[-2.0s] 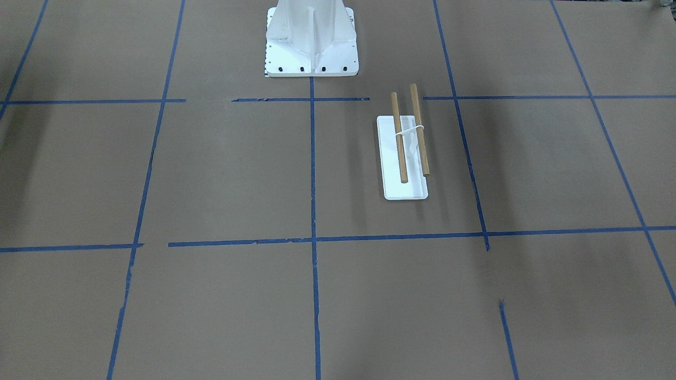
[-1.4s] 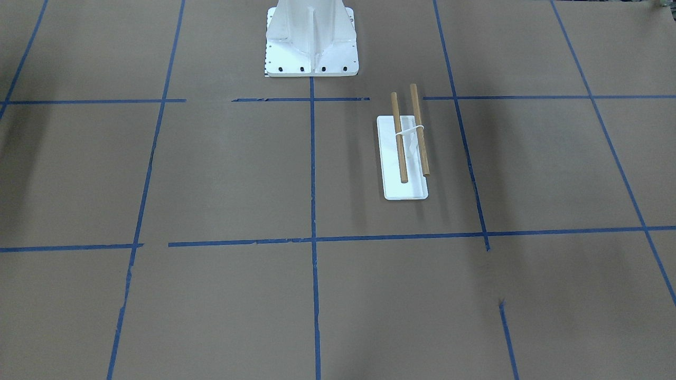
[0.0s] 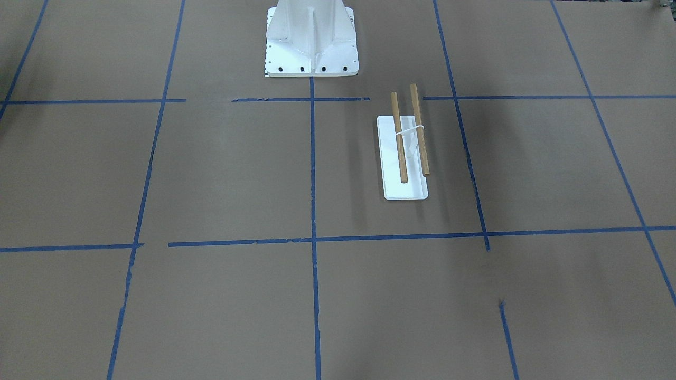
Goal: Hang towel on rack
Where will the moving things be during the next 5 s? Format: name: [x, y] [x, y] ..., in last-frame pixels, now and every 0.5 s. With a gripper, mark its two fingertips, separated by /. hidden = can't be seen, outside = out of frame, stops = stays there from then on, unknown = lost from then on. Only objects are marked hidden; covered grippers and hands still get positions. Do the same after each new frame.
purple towel: hidden hidden hidden hidden [17, 235] [84, 216] [215, 178] [292, 150] [324, 130] [330, 129] [329, 128]
robot's left gripper: outside outside outside outside outside [638, 194]/[599, 180] [504, 184]/[474, 169] [420, 156]/[390, 140] [371, 146]/[338, 126] [344, 148]/[310, 128] [338, 149]/[305, 131]
robot's right gripper: outside outside outside outside outside [122, 211]/[118, 214] [263, 152]/[259, 155] [316, 122]/[313, 125] [327, 114]/[324, 117] [331, 109]/[328, 111] [331, 105]/[328, 108]

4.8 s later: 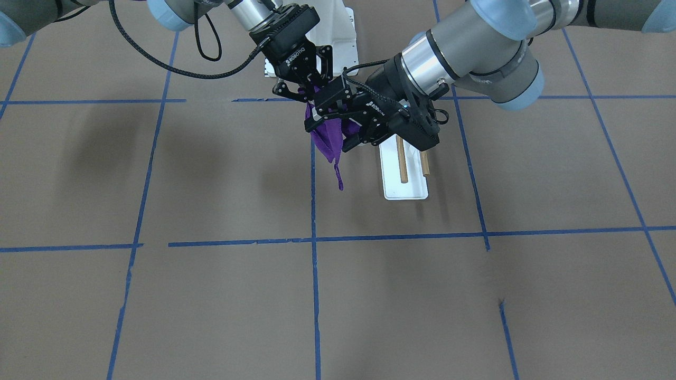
purple towel: [332, 130] [327, 126] [322, 122] [320, 120] [319, 118] [331, 133] [345, 147] [338, 129] [351, 121] [389, 123] [428, 126]
robot's left gripper: [338, 148]/[305, 129] [336, 149]/[303, 131] [324, 145]/[306, 135] [316, 141]/[316, 140] [317, 141]/[317, 141] [322, 143]/[321, 143] [341, 118]/[340, 117] [334, 95]/[333, 95] [344, 72]/[344, 71] [411, 79]/[411, 79] [480, 107]/[480, 107]
robot's right gripper: [332, 107]/[329, 110] [331, 105]/[327, 107] [330, 104]/[327, 107] [328, 102]/[325, 105] [330, 98]/[321, 106] [325, 73]/[290, 101] [258, 73]/[214, 95] [145, 95]/[86, 107] [62, 106]/outside [10, 117]/outside outside

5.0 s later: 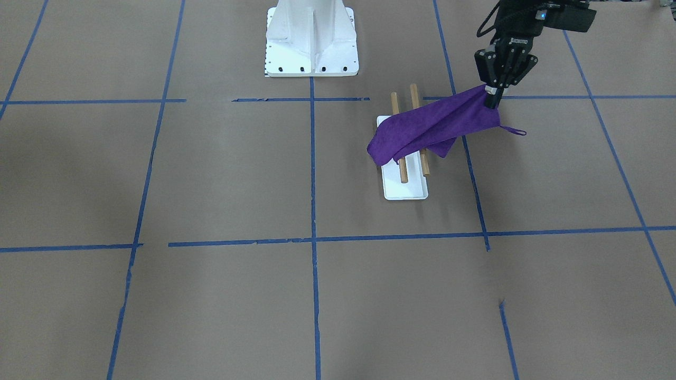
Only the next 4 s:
purple towel: [432, 127] [416, 137] [406, 144] stops
robot's left gripper: [486, 109]/[485, 109] [508, 126]/[507, 126] [537, 127]/[505, 128] [610, 137]/[566, 133] outside/[640, 138] outside outside stops

